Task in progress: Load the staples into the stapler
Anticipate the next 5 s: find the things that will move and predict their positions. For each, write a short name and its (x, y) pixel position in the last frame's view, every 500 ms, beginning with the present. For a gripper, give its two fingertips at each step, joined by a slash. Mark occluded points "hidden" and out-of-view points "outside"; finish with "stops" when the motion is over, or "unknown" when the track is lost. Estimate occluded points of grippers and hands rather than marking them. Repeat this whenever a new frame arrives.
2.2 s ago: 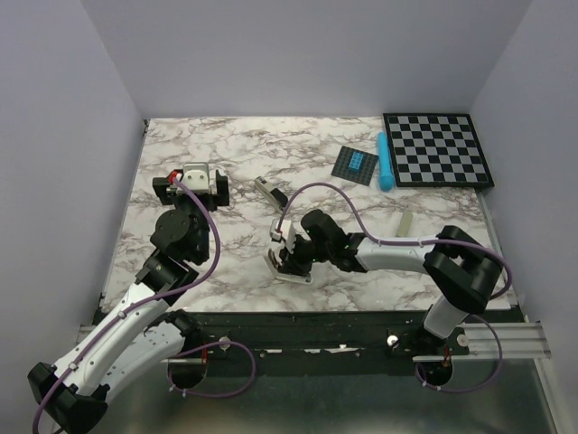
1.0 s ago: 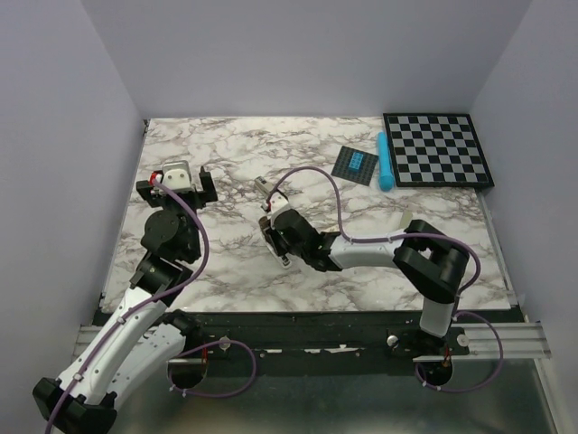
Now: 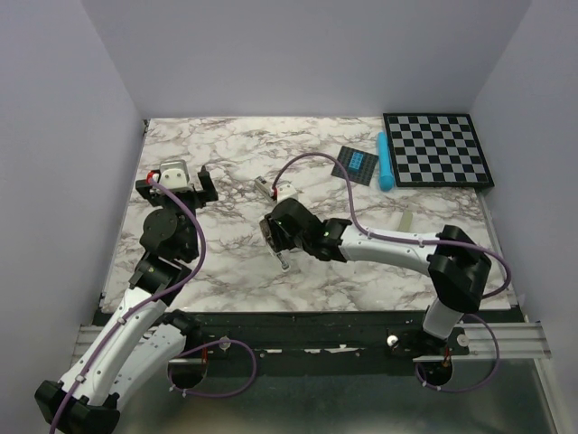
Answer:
robot's right gripper: (274, 236)/(288, 229) (295, 239)/(308, 234) (295, 243)/(303, 239) (298, 246)/(303, 243) (299, 245)/(301, 244) (297, 236)/(299, 235) (315, 261)/(319, 258) (312, 245)/(321, 240) (311, 246)/(318, 241) stops

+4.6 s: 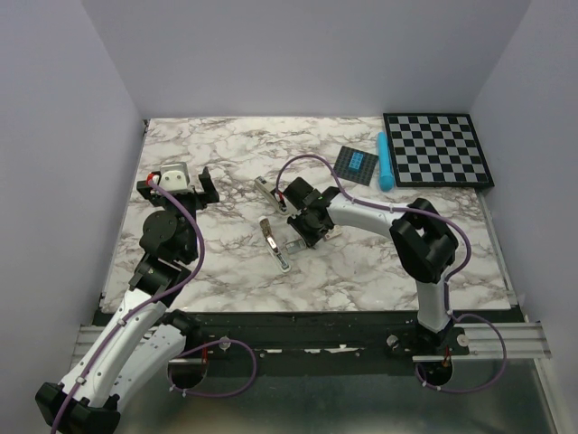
small staple strip: (297, 247) (297, 247) (314, 248) hidden hidden hidden hidden hidden hidden hidden hidden
robot's right gripper: (310, 245)/(314, 242) (311, 246)/(315, 242) (313, 246)/(315, 245) (311, 240)/(313, 239) (283, 252)/(284, 251) (278, 251)/(280, 251) stops

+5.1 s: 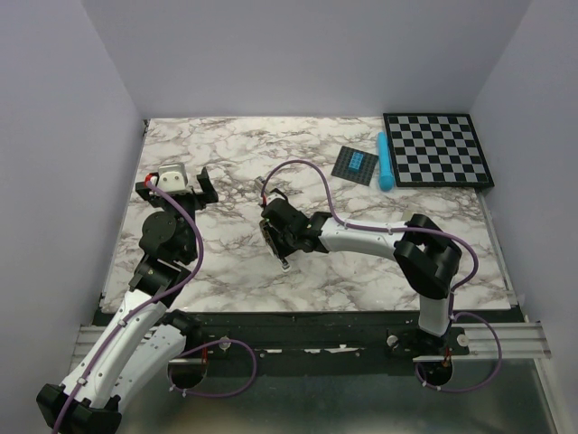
robot's left gripper: (164, 172)/(202, 167) (164, 172)/(202, 167) (164, 172)/(202, 167) (165, 171)/(203, 167) (200, 173)/(235, 174) (209, 189)/(241, 192) (207, 189)/(240, 191) (205, 188)/(238, 191) (204, 188)/(237, 190) (204, 188)/(237, 191) (227, 199)/(256, 205)
robot's right gripper: (275, 251)/(279, 249) (273, 250)/(284, 244) (271, 242)/(284, 235) (283, 255)/(295, 248) (289, 263)/(299, 255) (275, 245)/(287, 237) (280, 252)/(292, 244) (279, 252)/(291, 244) (281, 255)/(293, 247) (286, 257)/(297, 250) (291, 265)/(300, 257)

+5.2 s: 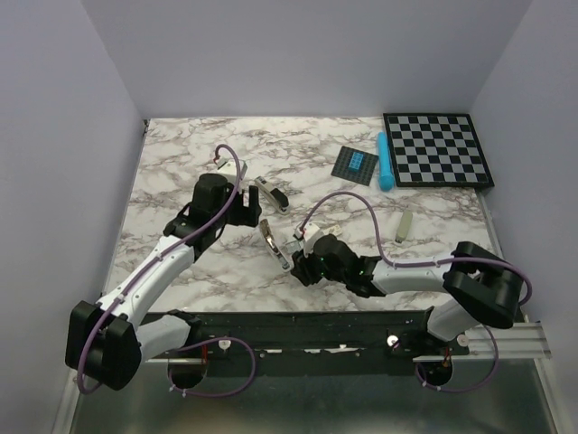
robot's left gripper: (233, 203)/(260, 208) (242, 209)/(265, 213) (246, 213)/(266, 215) (253, 213)/(267, 213) (253, 215)/(263, 216) (252, 215)/(261, 216) (258, 217)/(264, 217) (280, 242)/(281, 243) (273, 237)/(282, 237) (203, 200)/(235, 197) (181, 201)/(217, 199)
robot's right gripper: (291, 271)/(300, 262) (283, 268)/(292, 260) (283, 265)/(290, 259) (285, 263)/(288, 260) (285, 262)/(288, 259) (284, 261)/(287, 258) (284, 261)/(287, 258) (284, 261)/(287, 258) (281, 264)/(292, 254) (277, 258)/(293, 243) (277, 260)/(290, 246)

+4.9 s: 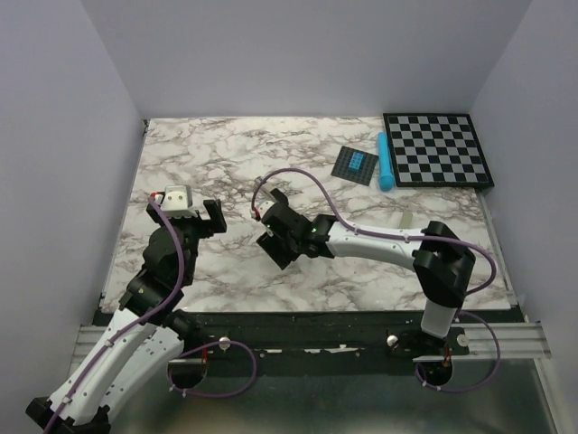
white stapler: hidden hidden hidden hidden (278, 247) (284, 223) (302, 198) (312, 192) stops
robot's left gripper: (182, 201)/(217, 199) (179, 201)/(215, 199) (181, 201)/(216, 199) (184, 201)/(219, 200) (182, 201)/(217, 199) (182, 201)/(217, 199) (179, 201)/(215, 198) (178, 201)/(213, 198) (174, 202)/(208, 197) (148, 207)/(182, 196) (129, 217)/(161, 202)
robot's right gripper: (277, 259)/(290, 245) (285, 258)/(288, 255) (285, 262)/(289, 258) (285, 260)/(289, 256) (284, 256)/(288, 253) (278, 235)/(283, 232) (316, 199)/(321, 197) (316, 200)/(321, 198) (317, 191)/(343, 184) (406, 174)/(439, 184) (438, 201)/(469, 213)

